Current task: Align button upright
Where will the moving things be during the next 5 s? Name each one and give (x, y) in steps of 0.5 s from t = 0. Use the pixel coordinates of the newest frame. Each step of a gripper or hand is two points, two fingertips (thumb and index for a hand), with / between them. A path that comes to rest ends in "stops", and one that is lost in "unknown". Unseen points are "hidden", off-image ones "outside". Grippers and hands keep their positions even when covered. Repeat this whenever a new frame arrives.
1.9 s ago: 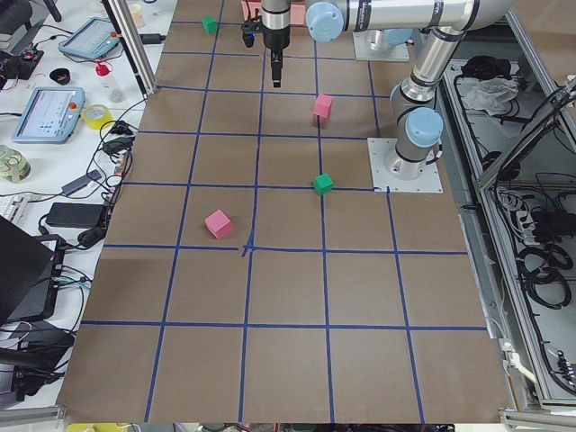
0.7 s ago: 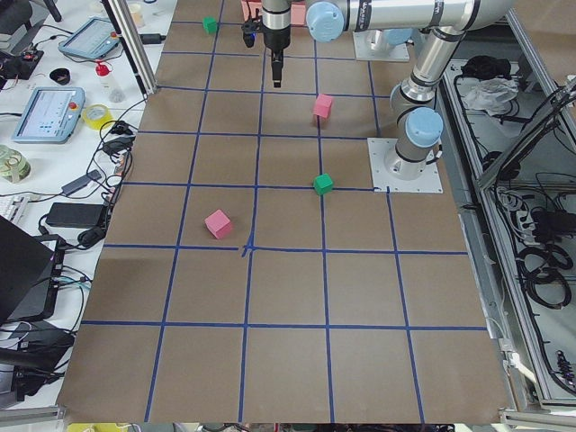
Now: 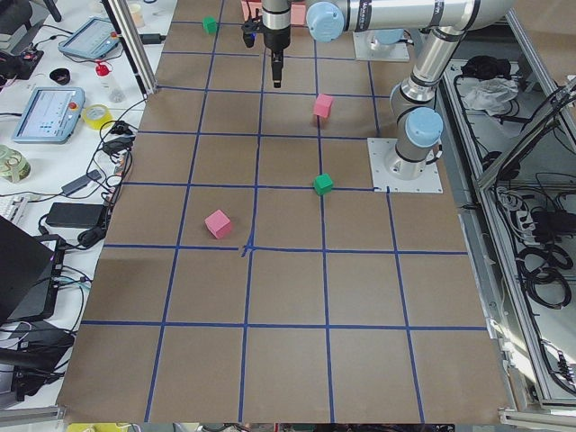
robot's right gripper: outside outside outside outside outside outside outside (273, 3)/outside stops

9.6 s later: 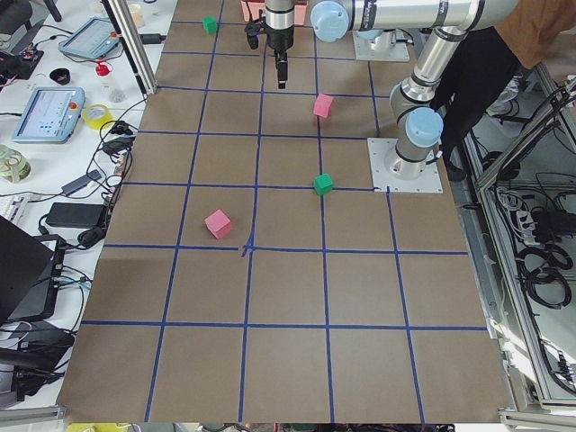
hand on the left: outside outside outside outside outside outside (548, 47)/(544, 52) (487, 81)/(480, 83) (484, 154)/(478, 156) (483, 191)/(476, 193) outside

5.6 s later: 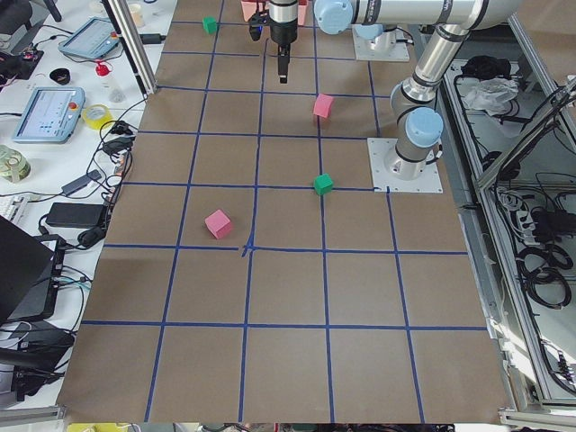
robot's right gripper: (281, 9)/outside (280, 13)/(279, 4) (280, 14)/(279, 5) (280, 13)/(280, 9) (279, 7)/(279, 3) outside outside (259, 14)/(258, 8) (263, 54)/(261, 48) (269, 79)/(266, 73) (273, 90)/(270, 85)

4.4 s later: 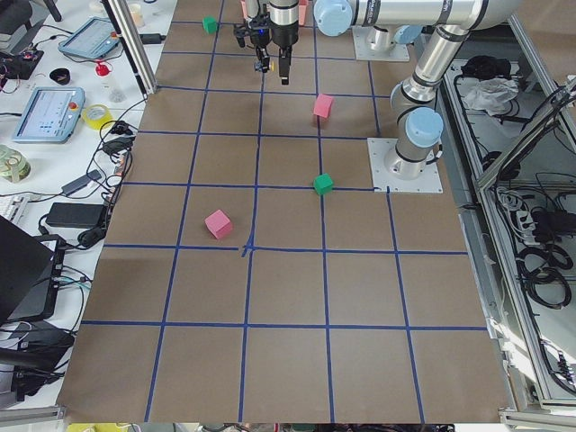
black push button with yellow cap: (264, 67) (267, 76) (270, 85) (272, 92) stops
robot's left gripper: (286, 86)/(288, 68) (289, 89)/(291, 71) (299, 93)/(300, 76) (311, 95)/(310, 77) (314, 98)/(312, 82) (306, 99)/(306, 82) (299, 99)/(300, 82) (291, 93)/(292, 75) (285, 93)/(286, 76) (283, 98)/(284, 82) (279, 104)/(279, 87)
robot's right gripper: (268, 74)/(265, 68) (272, 88)/(270, 82) (274, 94)/(272, 89) (275, 96)/(272, 91) (275, 90)/(269, 79) (278, 49)/(274, 37) (281, 3)/outside outside stops

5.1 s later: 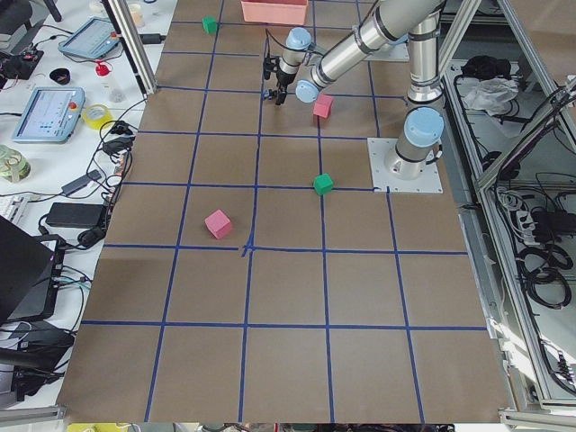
black push button with yellow cap: (273, 94) (273, 94) (273, 94) (275, 90) (277, 87) (280, 83) hidden hidden hidden hidden hidden
robot's left gripper: (278, 104)/(279, 88) (273, 103)/(274, 86) (276, 103)/(276, 87) (279, 99)/(279, 92) (284, 94)/(283, 87) (287, 84)/(284, 77) (287, 73)/(281, 68) (292, 65)/(284, 61) (288, 73)/(280, 69) (281, 74)/(273, 71) (281, 80)/(272, 77)

